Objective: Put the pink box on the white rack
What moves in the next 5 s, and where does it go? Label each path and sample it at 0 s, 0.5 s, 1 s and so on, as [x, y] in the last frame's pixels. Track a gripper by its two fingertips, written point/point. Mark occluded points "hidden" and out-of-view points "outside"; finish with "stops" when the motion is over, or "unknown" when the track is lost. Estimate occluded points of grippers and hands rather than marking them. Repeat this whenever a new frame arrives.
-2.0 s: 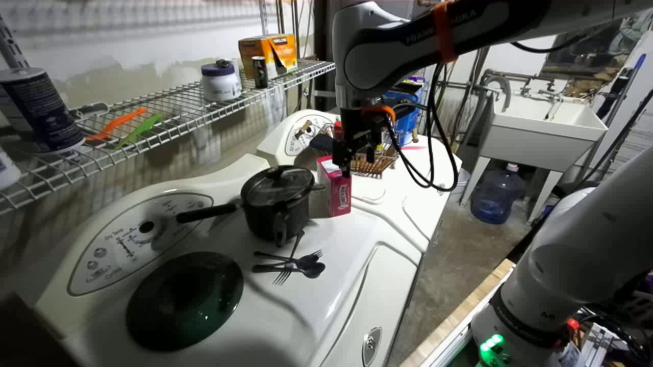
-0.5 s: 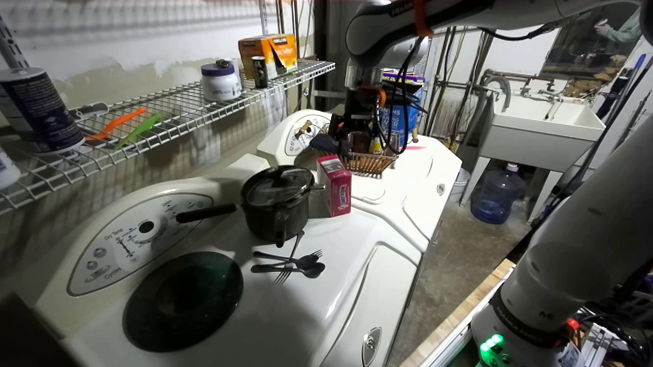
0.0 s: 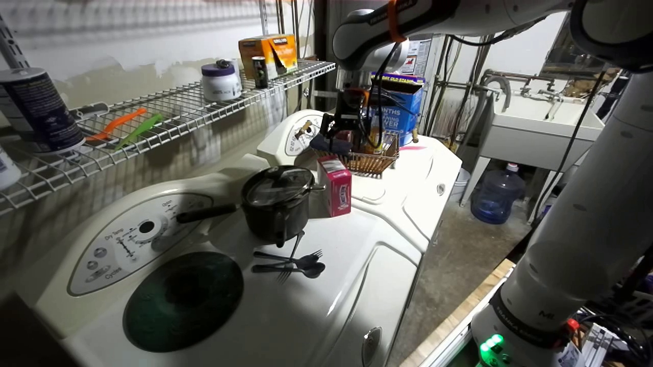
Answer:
pink box: [334, 187] [334, 187] [334, 187] [334, 187] [333, 187] [330, 182] [327, 153] [319, 127] [319, 126] [304, 106] [272, 83]
gripper: [357, 149]/[331, 151] [347, 152]/[321, 154] [341, 156]/[316, 161] [342, 159]/[317, 165] [338, 166]/[319, 170] [335, 160]/[316, 164] [333, 128]/[313, 133] [323, 102]/[302, 107] [324, 106]/[303, 112] [309, 77]/[288, 85] [271, 48]/[250, 59]

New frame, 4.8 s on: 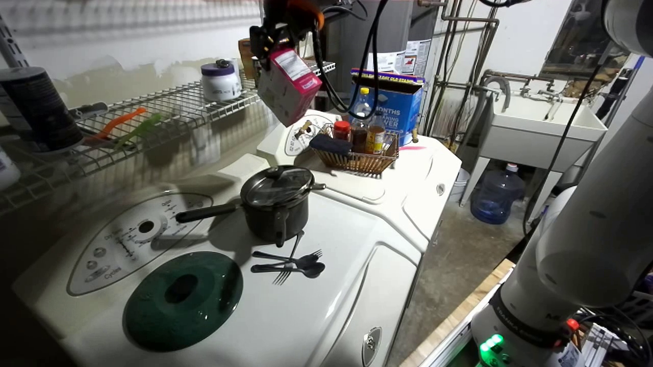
pink box: [289, 87] [248, 78] [210, 68] [183, 64] [169, 64] [157, 62] [141, 67] [139, 73] [146, 77] [154, 81] [163, 85]
gripper: [287, 56]/[266, 66] [243, 42]/[222, 55] [204, 38]/[182, 52] [181, 23]/[157, 37] [167, 35]/[145, 49] [154, 27]/[132, 41] [143, 35]/[118, 45] [143, 48]/[117, 55] [147, 50]/[121, 56] [154, 48]/[120, 56] [166, 53]/[133, 65]

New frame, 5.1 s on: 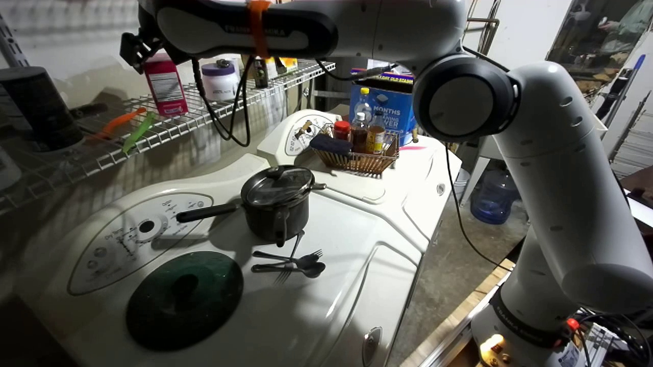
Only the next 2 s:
gripper: [173, 56]/[140, 69] [186, 81]/[149, 91] [228, 95]/[190, 106] [261, 90]/[222, 106] [308, 90]/[274, 113]

